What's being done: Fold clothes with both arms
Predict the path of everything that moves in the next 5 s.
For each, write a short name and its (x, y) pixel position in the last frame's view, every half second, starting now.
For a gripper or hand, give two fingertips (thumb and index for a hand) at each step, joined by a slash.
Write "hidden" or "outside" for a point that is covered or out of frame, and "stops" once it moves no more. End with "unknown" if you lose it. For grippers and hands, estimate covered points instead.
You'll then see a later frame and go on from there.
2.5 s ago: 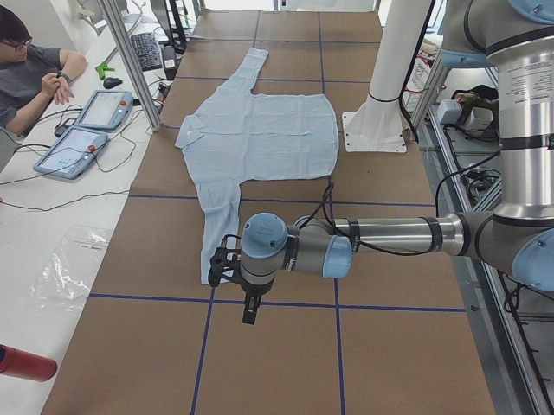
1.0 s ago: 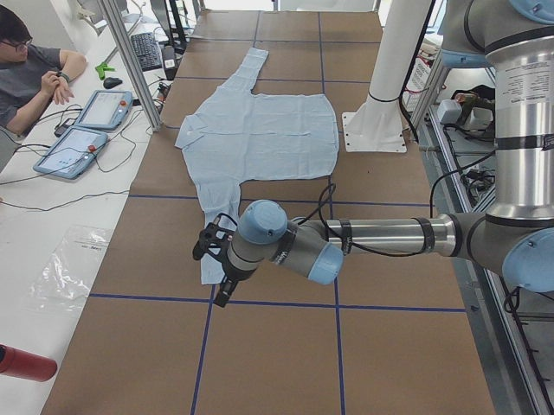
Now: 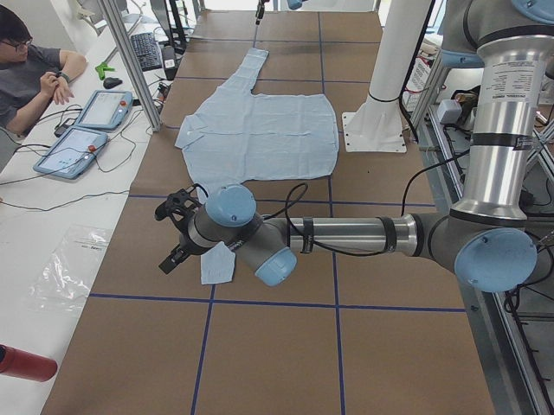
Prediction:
robot's left gripper: (168, 266)/(192, 243) (171, 268)/(196, 246) (174, 271)/(199, 248) stops
robot's right gripper: (258, 27)/(257, 20) (256, 44)/(257, 38) (250, 47)/(250, 43) (250, 48)/(251, 44) (251, 50)/(251, 46) (251, 50)/(252, 47) (251, 51)/(252, 49) (250, 48)/(250, 48) (242, 40)/(242, 40) (235, 45)/(235, 45) (228, 74)/(228, 74)

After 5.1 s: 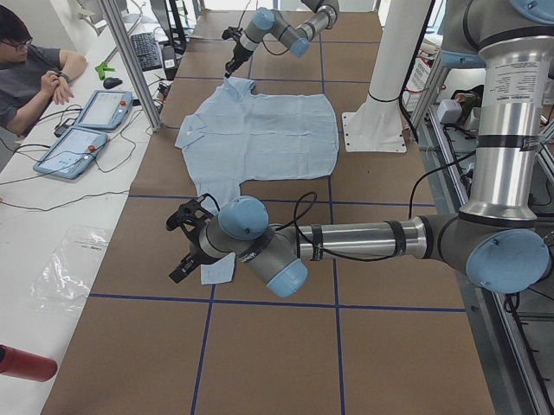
robot's left gripper: (177, 274)/(201, 251) (177, 274)/(201, 251) (177, 274)/(201, 251) (177, 273)/(201, 250) (176, 269)/(200, 247) (187, 272)/(205, 248) (204, 269)/(210, 245) (216, 273)/(218, 253) (220, 278)/(222, 259) (225, 281)/(228, 262) (226, 280)/(229, 262)
robot's right gripper: (227, 79)/(227, 79) (221, 96)/(221, 96) (221, 115)/(221, 115) (221, 124)/(223, 122) (207, 111)/(215, 102) (209, 77)/(214, 69) (221, 46)/(222, 39) (228, 36)/(228, 29) stops

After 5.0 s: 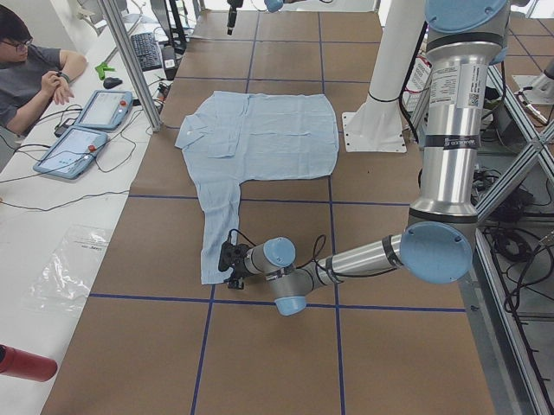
light blue shirt: (254, 149) (254, 149) (254, 149) (254, 147) (254, 144) (255, 141) (257, 138) stops
robot's left gripper: (226, 280)/(229, 262) (226, 277)/(228, 265) (227, 269)/(227, 269) (221, 243)/(222, 242) (206, 185)/(207, 185) (219, 127)/(219, 126) (234, 101)/(234, 101) (242, 94)/(242, 94) (254, 97)/(254, 97) (257, 103)/(261, 96) (263, 113)/(272, 97)
robot's right gripper: (230, 36)/(229, 29) (229, 36)/(229, 29) (229, 36)/(229, 29) (229, 36)/(229, 29) (229, 35)/(229, 29) (230, 35)/(230, 28) (231, 34)/(231, 28) (231, 34)/(231, 28) (231, 34)/(231, 28) (232, 36)/(232, 30) (249, 63)/(251, 57)

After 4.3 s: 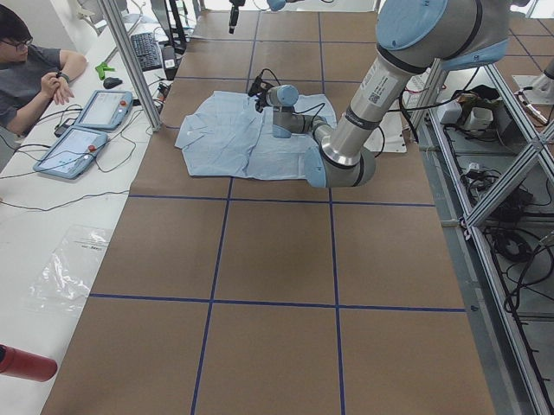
hand on the left: (54, 73)/(59, 79) (59, 74)/(64, 80) (63, 75)/(69, 80) (63, 75)/(69, 80) (64, 75)/(70, 80) (64, 75)/(70, 80) (64, 75)/(70, 80) (64, 75)/(70, 80) (64, 76)/(70, 80) (65, 78)/(71, 82) (67, 80)/(73, 85)
hand on the right: (55, 95)/(57, 104) (55, 96)/(57, 104) (55, 96)/(57, 104) (55, 96)/(57, 104) (55, 96)/(57, 104) (55, 96)/(57, 104) (55, 96)/(57, 104) (55, 96)/(57, 104) (55, 96)/(57, 104) (68, 88)/(73, 94) (87, 77)/(95, 82)
robot's left gripper: (256, 101)/(258, 98) (259, 107)/(267, 93) (269, 123)/(277, 107) (294, 152)/(298, 135) (316, 172)/(316, 155) (320, 179)/(319, 163) (322, 178)/(322, 169) (323, 175)/(323, 171) (323, 173)/(323, 172) (322, 170)/(322, 170) (320, 167)/(320, 167)
robot's right gripper: (231, 35)/(231, 28) (237, 48)/(239, 41) (271, 77)/(272, 71) (300, 87)/(301, 79) (304, 88)/(305, 80) (304, 88)/(305, 80) (304, 88)/(305, 80) (304, 88)/(305, 80) (305, 87)/(306, 79) (310, 86)/(311, 79) (315, 90)/(315, 85)

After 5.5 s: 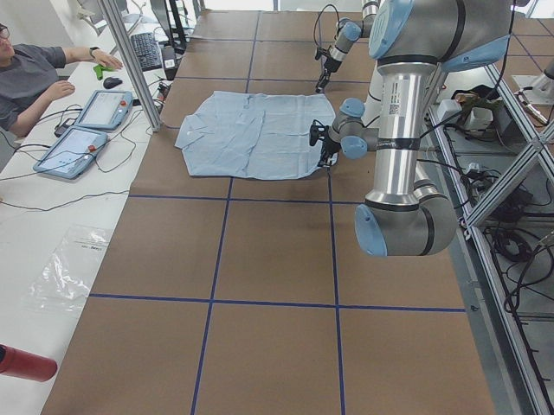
light blue shirt: (258, 137) (258, 137) (258, 137) (258, 137) (265, 132) (271, 127) (278, 122) (269, 125) (259, 129) (253, 131) (252, 132)
green plastic tool: (102, 70) (104, 67) (107, 63) (109, 60) stops
hand on the right: (106, 67)/(117, 69) (106, 63)/(116, 65) (107, 59)/(115, 62) (107, 55)/(113, 58) (107, 54)/(113, 58) (107, 54)/(113, 57) (107, 54)/(113, 57) (106, 52)/(113, 54) stops
robot's left gripper: (319, 166)/(319, 166) (318, 166)/(318, 166) (318, 166)/(318, 166) (318, 166)/(318, 166) (318, 165)/(318, 165) (329, 143)/(329, 143) (344, 119)/(344, 119) (296, 127)/(296, 127) (251, 129)/(251, 128) (233, 144)/(233, 144) (223, 148)/(223, 148)
robot's right gripper: (316, 93)/(316, 89) (317, 96)/(317, 92) (318, 100)/(318, 95) (319, 99)/(319, 97) (320, 96)/(320, 96) (328, 73)/(328, 73) (334, 50)/(334, 50) (311, 52)/(311, 52) (279, 48)/(279, 48) (253, 61)/(253, 61) (244, 72)/(244, 72)

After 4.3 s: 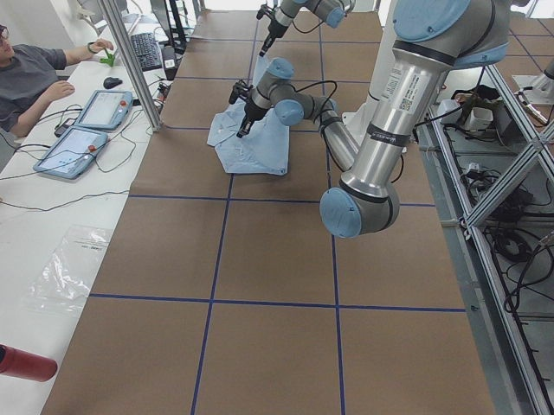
robot's left gripper: (240, 135)/(240, 135) (227, 147)/(227, 147) (221, 147)/(221, 147) (216, 151)/(216, 150) (215, 161)/(215, 160) (220, 156)/(225, 146) (244, 161)/(251, 144) (261, 170)/(266, 154) (270, 174)/(273, 160) (275, 168)/(275, 165) (273, 169)/(274, 169)
robot's right gripper: (263, 55)/(263, 55) (247, 66)/(247, 66) (240, 78)/(240, 78) (238, 80)/(238, 80) (239, 83)/(240, 81) (239, 85)/(244, 76) (242, 82)/(247, 73) stops

